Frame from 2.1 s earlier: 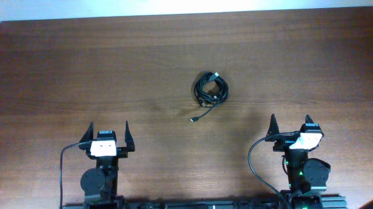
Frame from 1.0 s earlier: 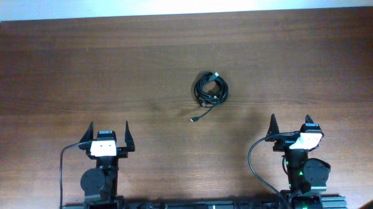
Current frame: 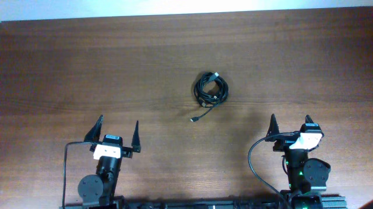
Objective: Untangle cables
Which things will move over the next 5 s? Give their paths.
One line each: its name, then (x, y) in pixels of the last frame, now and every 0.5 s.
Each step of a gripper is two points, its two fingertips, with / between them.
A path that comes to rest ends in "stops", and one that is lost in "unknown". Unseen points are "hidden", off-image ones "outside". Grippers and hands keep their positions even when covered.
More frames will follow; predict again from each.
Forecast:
black cable bundle: (210, 91) (210, 91) (210, 91) (210, 91) (210, 91) (210, 91) (210, 91) (204, 97) (193, 107) (185, 119) (183, 117)
robot's left gripper: (103, 116)/(136, 122) (103, 100)/(137, 109) (134, 84)/(159, 100) (158, 84)/(182, 101) (188, 86)/(208, 106) (192, 74)/(207, 81) (200, 83)/(210, 86) (197, 87)/(206, 87) (189, 89)/(189, 89) (160, 122)/(180, 104) (158, 114)/(175, 108)

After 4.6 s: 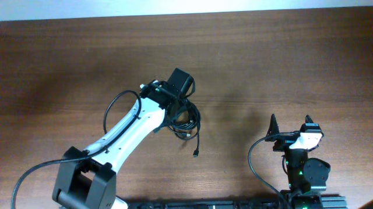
black cable bundle: (185, 121) (183, 116) (181, 110) (182, 108) (185, 107) (187, 106) (190, 106) (187, 109) (190, 121) stops
robot's left gripper: (157, 121)/(180, 104) (161, 116)/(174, 112) (163, 107)/(163, 106) (162, 103)/(163, 103) (170, 92)/(171, 92) (175, 93)/(176, 93) (180, 93)/(181, 94) (172, 95)/(173, 95) (151, 76)/(175, 80) (157, 85)/(176, 93) (166, 95)/(176, 99)
robot's right gripper: (273, 115)/(304, 116) (273, 115)/(304, 116) (273, 115)/(304, 116) (239, 139)/(248, 130) (239, 123)/(248, 127) (204, 106)/(210, 106) (199, 103)/(202, 103) (200, 107)/(200, 107) (200, 116)/(200, 116) stops

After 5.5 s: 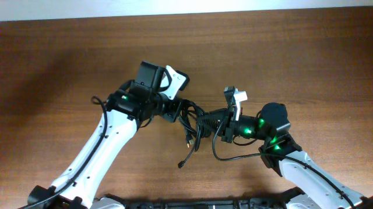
black cable bundle: (193, 121) (186, 110) (191, 114) (193, 116) (178, 104) (173, 100) (190, 109) (190, 110) (182, 114) (185, 119) (189, 124)
robot's left gripper: (180, 102)/(184, 105) (159, 92)/(159, 92) (141, 87)/(141, 87) (177, 91)/(178, 91) (140, 83)/(140, 82) (153, 86)/(154, 86) (170, 91)/(170, 91) (168, 82)/(168, 82) (139, 88)/(140, 88) (140, 88)/(140, 88) (145, 85)/(156, 72)
robot's right gripper: (198, 118)/(198, 117) (199, 123)/(199, 123) (204, 122)/(211, 122) (196, 119)/(205, 115) (197, 126)/(198, 126) (194, 129)/(203, 127) (206, 113)/(225, 119) (204, 119)/(204, 119) (199, 125)/(200, 125) (200, 128)/(200, 128) (205, 137)/(207, 137)

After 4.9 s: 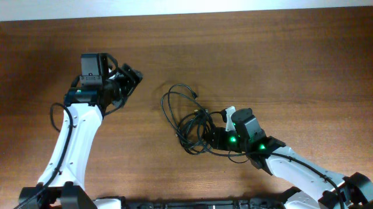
black cable bundle: (189, 125) (189, 123) (188, 121) (189, 117) (184, 112) (186, 110) (191, 103) (187, 103) (189, 102) (180, 81) (191, 88)
robot's left gripper: (129, 91)/(141, 74) (189, 104)/(199, 94) (177, 76)/(177, 76) (169, 95)/(178, 87) (161, 105)/(179, 96) (195, 102)/(205, 96) (191, 75)/(192, 75) (154, 96)/(177, 88) (172, 111)/(178, 106) (165, 81)/(165, 81) (173, 83)/(173, 83)
robot's right gripper: (204, 137)/(206, 137) (205, 137)/(207, 137) (205, 136)/(207, 137) (200, 125)/(200, 125) (197, 115)/(197, 115) (195, 120)/(195, 120) (185, 138)/(192, 132) (206, 123)/(216, 129) (211, 121)/(223, 128) (207, 114)/(220, 119) (195, 113)/(205, 116)

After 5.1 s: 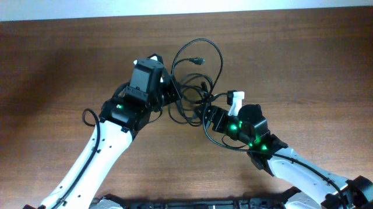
black cable bundle: (194, 91) (192, 105) (184, 109) (188, 107) (189, 109) (196, 105) (189, 102) (183, 100) (178, 97) (181, 93) (176, 93)
robot's left gripper: (177, 85)/(178, 85) (162, 81)/(163, 81) (145, 98)/(145, 98) (174, 101)/(175, 100) (158, 104)/(174, 91) (168, 132)/(179, 105) (186, 134)/(196, 108) (192, 123)/(192, 122) (170, 105)/(170, 104) (178, 106)/(178, 105) (164, 95)/(164, 95)
robot's right gripper: (195, 109)/(207, 113) (209, 133)/(209, 133) (194, 113)/(195, 113) (193, 114)/(193, 114) (193, 113)/(194, 113) (200, 104)/(200, 104) (200, 104)/(200, 105) (199, 105)/(200, 106) (207, 110)/(216, 123) (194, 119)/(205, 130) (193, 110)/(203, 121)

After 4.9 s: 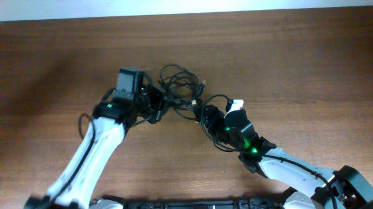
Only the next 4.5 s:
black cable bundle: (181, 91) (159, 100) (174, 104) (180, 104) (184, 102) (188, 102) (174, 101) (179, 99) (166, 103) (172, 108)
robot's left gripper: (172, 100)/(173, 99) (154, 94)/(154, 94) (164, 99)/(164, 99) (168, 108)/(168, 108) (176, 106)/(176, 106) (181, 111)/(181, 111) (144, 99)/(144, 99) (149, 88)/(149, 88) (149, 87)/(149, 87) (171, 86)/(179, 86)
robot's right gripper: (194, 108)/(204, 120) (171, 149)/(185, 156) (170, 131)/(183, 141) (183, 109)/(191, 126) (183, 104)/(186, 123) (186, 114)/(186, 114) (201, 107)/(201, 107) (229, 104)/(229, 104) (241, 80)/(244, 85) (227, 87)/(232, 93)

